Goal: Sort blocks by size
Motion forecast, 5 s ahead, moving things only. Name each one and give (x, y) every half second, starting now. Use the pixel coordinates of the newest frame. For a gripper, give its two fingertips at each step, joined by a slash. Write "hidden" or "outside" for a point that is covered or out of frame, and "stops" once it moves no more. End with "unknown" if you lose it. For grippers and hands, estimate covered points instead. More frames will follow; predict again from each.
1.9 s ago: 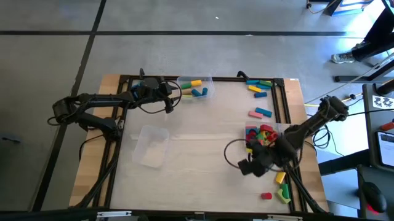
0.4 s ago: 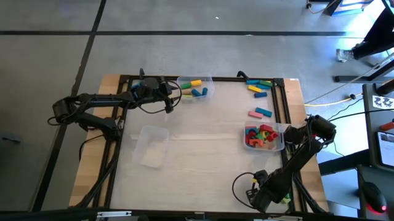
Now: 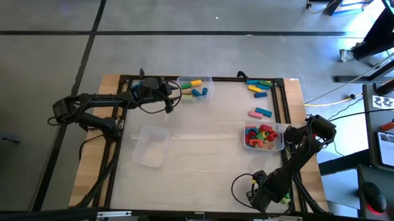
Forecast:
red cylinder block: hidden hidden (228, 152) (218, 124) (208, 96) (205, 83) stops
robot's right gripper: (264, 197)/(269, 195) (256, 192)/(261, 190) (229, 154)/(233, 151) (214, 117)/(218, 113) (206, 93)/(210, 89) (204, 83)/(208, 80) (202, 87)/(210, 81) (209, 105)/(215, 97) (219, 152)/(223, 144) (238, 174)/(246, 169) (262, 175)/(273, 174)

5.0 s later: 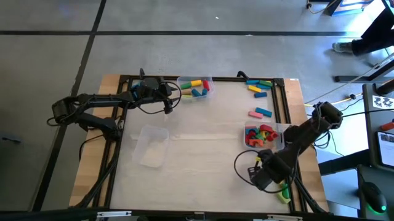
yellow cylinder block: hidden hidden hidden hidden hidden hidden hidden hidden hidden (220, 138) (212, 116)
robot's right gripper: (262, 175)/(273, 174) (269, 175)/(281, 174) (270, 181)/(282, 179) (273, 180)/(285, 179) (270, 179)/(281, 177) (265, 174)/(276, 173) (264, 173)/(269, 172) (259, 174)/(265, 173) (240, 168)/(245, 166) (220, 146)/(224, 143) (211, 120)/(214, 116)

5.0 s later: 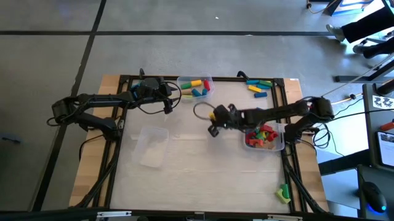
yellow cylinder block: (212, 116) (210, 88) (210, 80) hidden (207, 91) stops
robot's right gripper: (211, 120)/(214, 116) (207, 90)/(211, 87) (207, 82)/(211, 80) (205, 83)/(211, 79) (206, 97)/(212, 90) (216, 132)/(221, 125) (225, 156)/(232, 151) (244, 172)/(253, 170) (262, 184)/(273, 184) (275, 190)/(286, 188) (276, 189)/(287, 186)

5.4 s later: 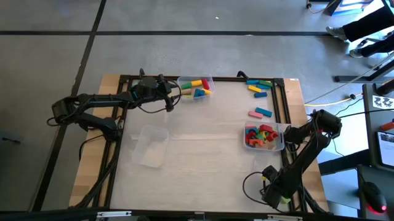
light green arch block: (283, 196) (283, 196) (283, 193) hidden (267, 185) (261, 182) (256, 180) (255, 179) (255, 179) hidden hidden
robot's right gripper: (276, 192)/(285, 186) (281, 195)/(290, 189) (281, 194)/(289, 188) (273, 190)/(281, 184) (262, 184)/(270, 178) (258, 181)/(266, 175) (255, 181)/(264, 175) (255, 179)/(263, 173) (260, 179)/(269, 173) (259, 176)/(268, 171) (255, 172)/(263, 167)

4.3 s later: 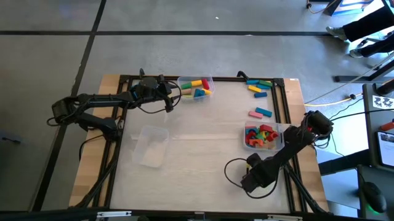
robot's right gripper: (258, 176)/(267, 171) (257, 173)/(266, 169) (256, 171)/(261, 168) (258, 171)/(262, 169) (255, 168)/(259, 165) (235, 153)/(238, 150) (221, 138)/(224, 135) (208, 118)/(211, 114) (204, 90)/(207, 87) (198, 79)/(201, 77) (196, 79)/(202, 75)

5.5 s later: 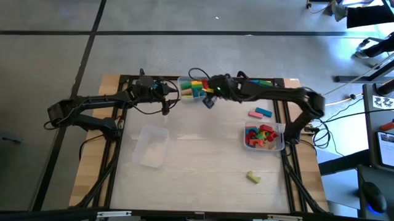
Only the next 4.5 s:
robot's right gripper: (206, 91)/(212, 85) (214, 125)/(219, 117) (226, 151)/(231, 145) (238, 165)/(245, 159) (252, 181)/(259, 174) (252, 181)/(257, 174) (252, 181)/(256, 176) (249, 176)/(250, 174) (235, 155)/(237, 153) (241, 137)/(242, 136)

